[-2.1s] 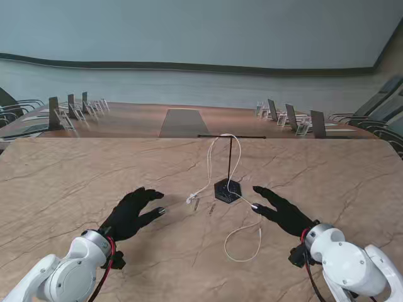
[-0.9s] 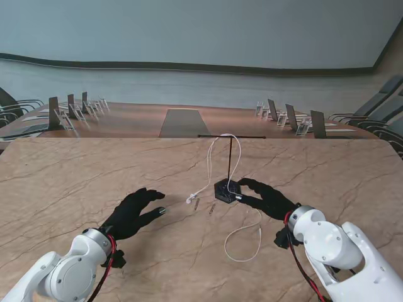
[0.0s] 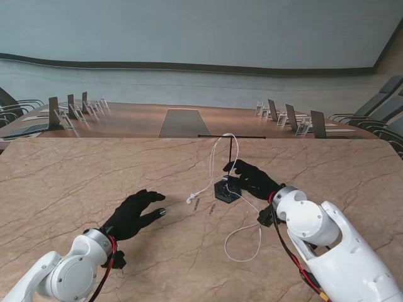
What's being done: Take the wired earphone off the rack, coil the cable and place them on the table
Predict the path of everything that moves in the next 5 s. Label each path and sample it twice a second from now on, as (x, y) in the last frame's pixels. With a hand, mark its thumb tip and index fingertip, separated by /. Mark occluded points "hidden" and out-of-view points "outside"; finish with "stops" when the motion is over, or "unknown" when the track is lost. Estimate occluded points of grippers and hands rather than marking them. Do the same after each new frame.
left hand: (165, 212)/(165, 197) (166, 212)/(166, 198) (169, 211)/(169, 197) (180, 209)/(181, 196) (194, 207)/(196, 195) (208, 201)/(209, 192) (219, 193)/(219, 186) (225, 180)/(223, 176) (227, 175)/(226, 171) (224, 177)/(224, 172) (222, 179)/(222, 175)
right hand: (224, 179)/(224, 169) (226, 180)/(224, 176) (230, 183)/(227, 182) (231, 194)/(228, 193) (233, 204)/(229, 204) (236, 212)/(232, 212) (236, 218)/(232, 218) (230, 225)/(226, 224) (225, 229)/(221, 227) (225, 234)/(221, 230) (225, 239)/(220, 231)

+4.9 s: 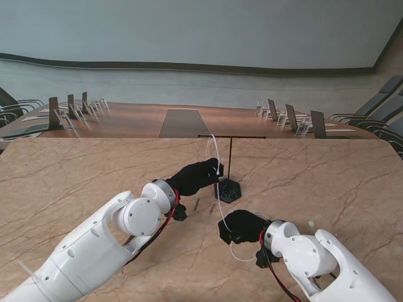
white wired earphone: (227, 199) (226, 202) (226, 206) (225, 208) (225, 209) (224, 209) (224, 209) (225, 208) (225, 205) (227, 202) (227, 199)
left hand: (222, 178)/(222, 174) (221, 184)/(223, 180) (219, 196)/(222, 191) (219, 208)/(222, 203) (219, 215)/(222, 211) (219, 217)/(222, 213) (218, 216)/(221, 212) (217, 211)/(221, 206) (217, 202)/(220, 198) (218, 196)/(220, 191) (220, 189)/(222, 185)
right hand: (225, 238)/(220, 232) (222, 239)/(218, 221) (228, 217)/(223, 200) (220, 194)/(215, 181) (208, 179)/(203, 169) (201, 171)/(196, 161) (198, 167)/(194, 158) (196, 161)/(191, 152) (194, 153)/(187, 143) (196, 145)/(188, 134) (195, 138)/(187, 126)

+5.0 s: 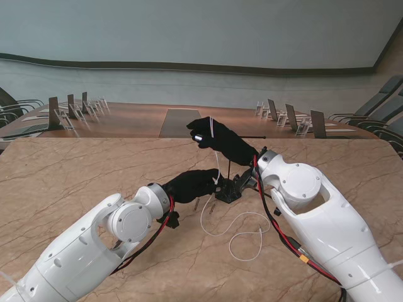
white wired earphone: (227, 199) (227, 194) (228, 190) (229, 194) (229, 199) (229, 203) (229, 208) (227, 211) stops
left hand: (220, 189)/(222, 185) (221, 182)/(224, 178) (220, 174)/(223, 170) (221, 178)/(224, 174) (222, 190)/(224, 185) (220, 197)/(222, 192) (217, 196)/(220, 191) (208, 189)/(211, 184) (201, 181)/(203, 176) (202, 175)/(204, 172) (203, 173)/(205, 170)
right hand: (195, 138)/(187, 126) (194, 129)/(185, 117) (195, 121)/(185, 109) (198, 131)/(188, 117) (202, 143)/(191, 128) (203, 153)/(192, 137) (203, 169)/(191, 154) (204, 185)/(190, 169) (208, 197)/(193, 184) (205, 210)/(191, 201) (207, 209)/(194, 205)

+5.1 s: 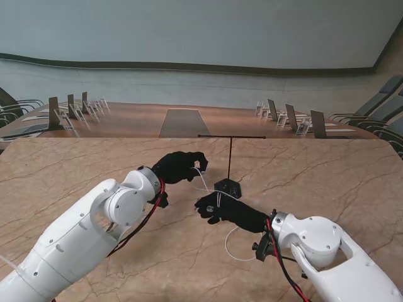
white wired earphone: (225, 213) (226, 213) (227, 213) (230, 214) (234, 213) (232, 211) (230, 207) (228, 208) (225, 211) stops
left hand: (203, 173)/(205, 169) (207, 172)/(208, 168) (214, 174)/(214, 169) (218, 186)/(220, 182) (222, 201)/(225, 196) (226, 206)/(229, 201) (228, 205)/(230, 200) (219, 196)/(222, 191) (215, 183)/(217, 179) (214, 177)/(216, 173) (218, 178)/(220, 174)
right hand: (208, 209)/(195, 205) (211, 197)/(195, 200) (219, 187)/(200, 186) (234, 175)/(215, 166) (235, 169)/(214, 157) (229, 169)/(204, 154) (226, 171)/(193, 153) (223, 183)/(185, 164) (222, 195)/(188, 184) (223, 204)/(193, 197) (226, 203)/(200, 197)

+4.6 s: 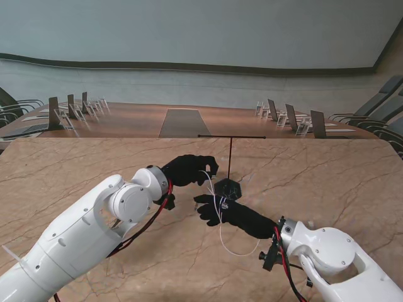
white wired earphone: (224, 212) (227, 212) (232, 210) (237, 204) (241, 195) (243, 187) (244, 187) (242, 187) (237, 185) (229, 184) (229, 190)
left hand: (214, 176)/(216, 172) (219, 179)/(221, 174) (224, 181)/(226, 177) (228, 187)/(230, 182) (230, 196)/(233, 191) (232, 205)/(235, 200) (230, 209)/(233, 205) (236, 218)/(239, 213) (237, 213)/(240, 208) (236, 203)/(238, 198) (228, 189)/(230, 184)
right hand: (223, 205)/(194, 199) (226, 202)/(202, 196) (232, 195)/(211, 189) (242, 184)/(223, 176) (252, 177)/(232, 165) (259, 173)/(236, 159) (259, 174)/(234, 159) (251, 176)/(223, 160) (244, 178)/(210, 161) (242, 185)/(200, 166) (244, 197)/(200, 182)

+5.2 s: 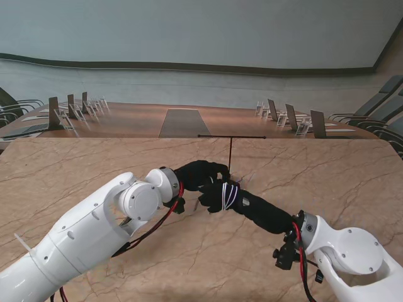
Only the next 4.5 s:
white wired earphone: (229, 193) (227, 202) (223, 207) (226, 205) (228, 202) (229, 199) (229, 196) (230, 188) (230, 187) (223, 187)
left hand: (225, 184)/(227, 179) (224, 181)/(225, 176) (223, 180)/(225, 176) (225, 185)/(228, 180) (227, 189)/(229, 184) (228, 194)/(230, 189) (229, 201)/(232, 196) (228, 209)/(232, 204) (230, 217)/(233, 212) (230, 216)/(233, 211)
right hand: (244, 202)/(200, 188) (242, 212)/(205, 204) (240, 212)/(210, 208) (235, 208)/(209, 206) (236, 200)/(212, 195) (238, 190)/(217, 183) (241, 179)/(224, 168) (243, 173)/(223, 157) (240, 173)/(216, 154) (231, 176)/(203, 156)

